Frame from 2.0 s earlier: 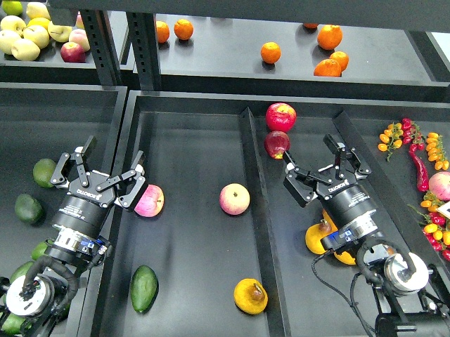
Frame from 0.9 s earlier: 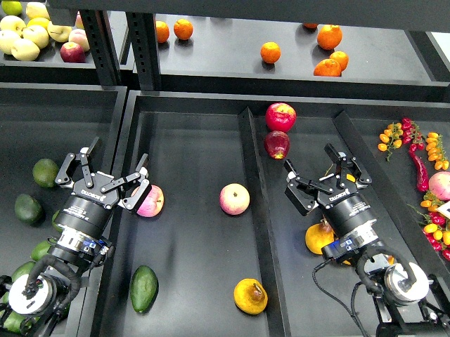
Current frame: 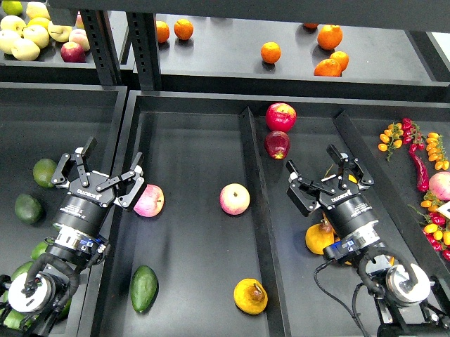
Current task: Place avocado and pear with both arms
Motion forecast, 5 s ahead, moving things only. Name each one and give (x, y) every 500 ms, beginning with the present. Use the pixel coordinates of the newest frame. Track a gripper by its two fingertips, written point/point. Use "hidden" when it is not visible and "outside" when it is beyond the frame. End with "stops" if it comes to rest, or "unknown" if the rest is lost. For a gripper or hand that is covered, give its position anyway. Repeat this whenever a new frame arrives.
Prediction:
robot's left gripper: (101, 141)/(143, 156) (104, 139)/(147, 155) (140, 130)/(173, 165) (171, 137)/(179, 184) (173, 182)/(157, 221) (179, 237)/(144, 255) (166, 270)/(127, 276) (162, 265)/(124, 270) (170, 265)/(132, 270) (166, 266)/(128, 269) (168, 270)/(130, 272)
robot's right gripper: (326, 157)/(290, 170) (327, 159)/(290, 171) (325, 159)/(289, 171) (316, 132)/(280, 146) (310, 119)/(274, 132) (301, 122)/(267, 135) stops

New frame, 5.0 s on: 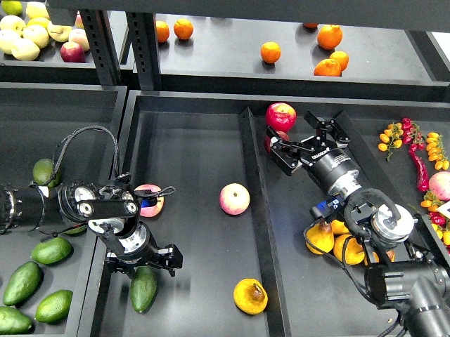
dark green avocado: (144, 289) (145, 289) (150, 292) (159, 293) (176, 273) (179, 262) (67, 192) (59, 215) (59, 215) (52, 235) (59, 229)
light green avocado: (70, 220) hidden hidden hidden hidden (70, 220) (70, 220) (70, 220) (70, 220) (70, 220) (77, 211)
robot's left gripper: (168, 270)/(130, 272) (164, 277)/(126, 280) (168, 285)/(135, 287) (161, 288)/(153, 289) (174, 268)/(171, 268) (145, 190)/(142, 192) (64, 188)/(61, 191) (53, 232)/(48, 237) (60, 230)/(47, 243) (58, 222)/(32, 244) (61, 195)/(36, 226)
robot's right gripper: (303, 124)/(269, 137) (303, 124)/(270, 137) (304, 125)/(270, 138) (304, 125)/(270, 138) (302, 124)/(268, 138) (303, 121)/(268, 135) (318, 101)/(280, 116) (325, 98)/(287, 113) (321, 97)/(283, 112) (319, 98)/(281, 113) (318, 101)/(280, 116)

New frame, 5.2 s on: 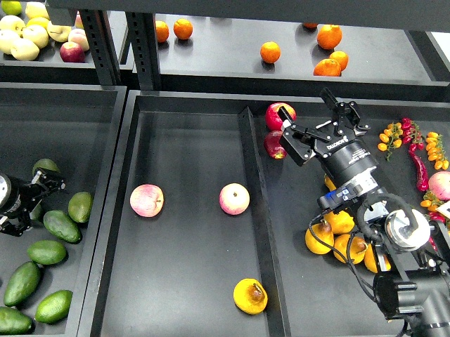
robot's left gripper: (67, 170)/(51, 205) (108, 130)/(121, 169) (116, 121)/(152, 147) (87, 145)/(126, 163) (89, 154)/(128, 173) (90, 154)/(129, 173) (92, 155)/(130, 174) (92, 155)/(131, 174) (95, 159)/(133, 179) (96, 163)/(134, 182) (98, 165)/(136, 184)
robot's right gripper: (312, 104)/(275, 120) (301, 123)/(266, 140) (299, 129)/(264, 149) (301, 147)/(275, 181) (279, 190)/(277, 233) (271, 249)/(279, 289) (269, 260)/(277, 297) (263, 262)/(270, 296) (259, 268)/(264, 298) (256, 276)/(260, 301) (257, 291)/(259, 305)

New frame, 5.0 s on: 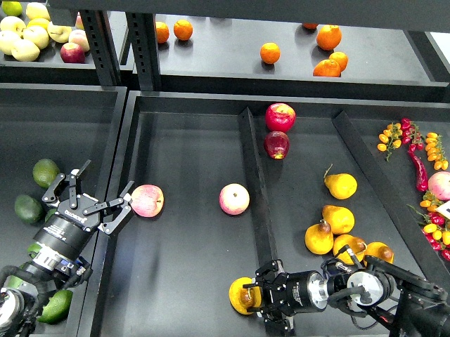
yellow pear: (245, 296) (243, 292) (240, 270) (269, 250) (319, 268) (319, 278) (321, 282) (326, 282) stops
robot's left gripper: (98, 165)/(136, 184) (98, 167)/(136, 187) (98, 170)/(135, 189) (98, 170)/(136, 189) (98, 171)/(136, 191) (99, 173)/(136, 192) (100, 174)/(137, 194) (102, 178)/(139, 198) (105, 182)/(141, 202) (105, 182)/(141, 202) (111, 182)/(147, 203)
robot's right gripper: (257, 291)/(259, 305) (258, 295)/(258, 300) (245, 262)/(245, 266) (300, 240)/(299, 244) (337, 270)/(337, 275) (330, 277)/(329, 287) (336, 274)/(334, 301) (379, 269)/(380, 308) (389, 190)/(377, 229) (328, 121)/(299, 154) (309, 141)/(275, 163)

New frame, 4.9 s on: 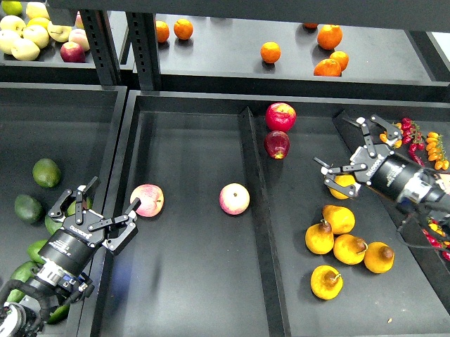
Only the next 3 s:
robot's left gripper: (109, 182)/(145, 203) (116, 184)/(151, 205) (117, 192)/(152, 213) (113, 170)/(149, 190) (114, 147)/(153, 168) (126, 140)/(164, 163) (152, 142)/(188, 169)
robot's right gripper: (298, 132)/(264, 156) (310, 161)/(275, 180) (350, 171)/(309, 176) (349, 191)/(308, 195) (347, 184)/(306, 188) (336, 180)/(295, 186) (327, 170)/(287, 178)

